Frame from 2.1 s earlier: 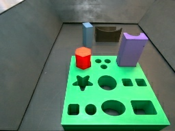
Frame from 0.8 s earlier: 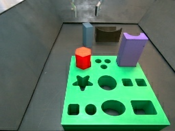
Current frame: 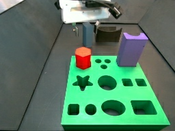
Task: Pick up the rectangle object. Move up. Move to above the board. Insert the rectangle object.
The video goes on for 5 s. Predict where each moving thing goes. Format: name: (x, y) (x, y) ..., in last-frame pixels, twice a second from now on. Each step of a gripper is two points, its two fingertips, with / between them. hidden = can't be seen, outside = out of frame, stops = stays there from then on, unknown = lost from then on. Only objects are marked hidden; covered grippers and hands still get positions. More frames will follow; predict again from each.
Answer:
blue rectangular block: (88, 35) (87, 35) (87, 34) (87, 27) (86, 17) (85, 3) hidden hidden hidden hidden (87, 0)
gripper: (95, 33)/(79, 36) (91, 33)/(83, 35) (91, 32)/(83, 34) (91, 25)/(83, 26) (91, 14)/(82, 15) outside outside outside outside outside outside

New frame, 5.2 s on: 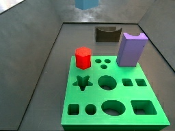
blue rectangular block: (87, 0) (88, 7) (92, 16) (102, 30) (115, 45) (131, 63) (142, 77) (150, 86) (155, 94) (154, 96) (149, 95)
gripper: outside outside (92, 13)/(89, 9) (100, 28)/(97, 23) (118, 48)/(113, 40) (135, 67)/(128, 56) (152, 85)/(142, 71) (153, 93)/(143, 80) (158, 98)/(147, 84) (160, 98)/(149, 84) (154, 98)/(144, 84)

